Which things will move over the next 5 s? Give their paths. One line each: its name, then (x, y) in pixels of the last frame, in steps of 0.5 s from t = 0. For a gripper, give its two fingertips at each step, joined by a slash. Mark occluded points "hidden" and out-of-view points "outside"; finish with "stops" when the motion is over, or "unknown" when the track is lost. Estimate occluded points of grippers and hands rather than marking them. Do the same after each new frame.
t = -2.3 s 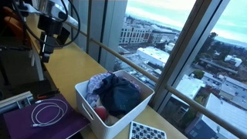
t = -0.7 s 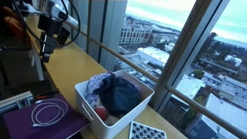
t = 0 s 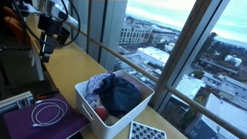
dark navy cloth: (118, 95) (118, 95) (118, 95) (118, 95) (118, 95) (118, 95) (118, 95) (118, 99) (118, 97) (119, 80) (117, 49)
purple floral cloth: (108, 88) (108, 88) (108, 88) (108, 88) (108, 88) (108, 88) (108, 89) (109, 92) (109, 91) (109, 84) (110, 73)
cream white towel: (110, 109) (110, 109) (110, 109) (110, 109) (110, 109) (110, 109) (110, 109) (110, 110) (110, 108) (113, 97) (115, 72)
gripper: (45, 62)/(43, 57) (45, 62)/(43, 57) (45, 62)/(43, 57) (58, 59)/(54, 55) (90, 59)/(83, 55) (113, 71)/(106, 65) (114, 91)/(109, 83) (112, 106)/(108, 98) (111, 100)/(109, 97) (114, 80)/(114, 80) (117, 47)/(117, 47)

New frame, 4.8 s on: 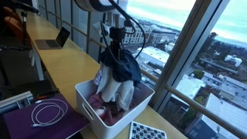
dark navy cloth: (120, 65) (112, 26) (91, 5) (76, 5) (79, 18) (88, 39) (90, 69) (90, 73) stops
purple floral cloth: (110, 79) (108, 62) (81, 37) (64, 36) (72, 48) (79, 61) (74, 76) stops
cream white towel: (116, 86) (112, 51) (90, 23) (74, 21) (80, 37) (86, 51) hidden hidden hidden hidden hidden
gripper: (117, 61)/(117, 61) (110, 25)/(110, 25) outside outside (80, 15)/(80, 15) (88, 33)/(88, 33) (94, 33)/(90, 32) (108, 33)/(101, 33) (123, 60)/(115, 56) (116, 90)/(111, 82) (112, 103)/(107, 94)

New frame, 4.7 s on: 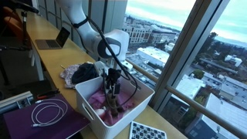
brown plush animal: (113, 101) (113, 101) (112, 101) (113, 94) (113, 70) (103, 39) (90, 37) (88, 56) (83, 64) (81, 66) (81, 66)
small white cloth: (109, 85) hidden hidden hidden (102, 75) hidden hidden hidden hidden hidden hidden
gripper: (113, 98)/(108, 89) (113, 105)/(108, 96) (111, 103)/(108, 98) (109, 96)/(108, 95) (117, 70)/(116, 69) (103, 35)/(102, 35) (89, 34)/(88, 34) (90, 43)/(86, 43) (94, 43)/(87, 43) (112, 52)/(104, 51) (124, 69)/(116, 64)

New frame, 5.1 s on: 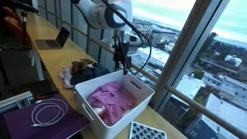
pink cloth: (112, 102) (112, 102) (112, 101) (113, 100) (112, 97) (108, 73) (103, 49) (97, 35) (86, 59) (82, 68) (82, 68)
pale peach cloth: hidden hidden hidden hidden hidden hidden hidden (88, 41) (82, 66) (79, 76) (79, 76)
gripper: (125, 74)/(118, 69) (120, 96)/(114, 88) (110, 111)/(105, 102) (106, 114)/(103, 106) (108, 104)/(107, 102) (115, 82)/(115, 82) (117, 49)/(117, 49) (91, 25)/(91, 25) (87, 27)/(83, 27) (102, 33)/(95, 31) (106, 66)/(100, 62)

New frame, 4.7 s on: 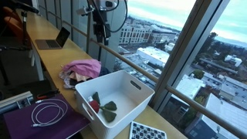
red plush radish with green leaves: (101, 107) (101, 107) (102, 107) (103, 108) (105, 106) (111, 86) (107, 49) (91, 42) (83, 52) (79, 59) (79, 59)
gripper: (107, 45)/(100, 43) (105, 83)/(100, 76) (99, 105)/(95, 96) (95, 116)/(93, 106) (97, 114)/(96, 109) (108, 89)/(107, 87) (105, 51)/(104, 50) (89, 42)/(88, 41) (86, 52)/(82, 50) (86, 51)/(79, 48) (86, 52)/(79, 49)

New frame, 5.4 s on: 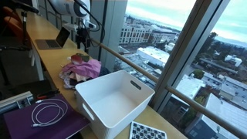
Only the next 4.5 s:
pink cloth: (82, 69) (82, 69) (82, 69) (81, 69) (81, 68) (82, 66) (87, 56) (95, 43) (111, 37) (130, 63)
pale peach cloth: (79, 76) (79, 76) (79, 76) (78, 77) (77, 77) (77, 72) (82, 62) (89, 49) (105, 44) (118, 68)
red plush radish with green leaves: (79, 59) (79, 59) (79, 59) (80, 61) (81, 62) (81, 58) (85, 45) (91, 28) (105, 15) (124, 36)
gripper: (86, 52)/(79, 49) (85, 52)/(78, 49) (82, 58)/(77, 55) (83, 69)/(77, 65) (81, 72)/(77, 69) (81, 66)/(80, 65) (83, 55)/(83, 55) (93, 36)/(93, 36) (111, 26)/(111, 26) (129, 48)/(129, 48)

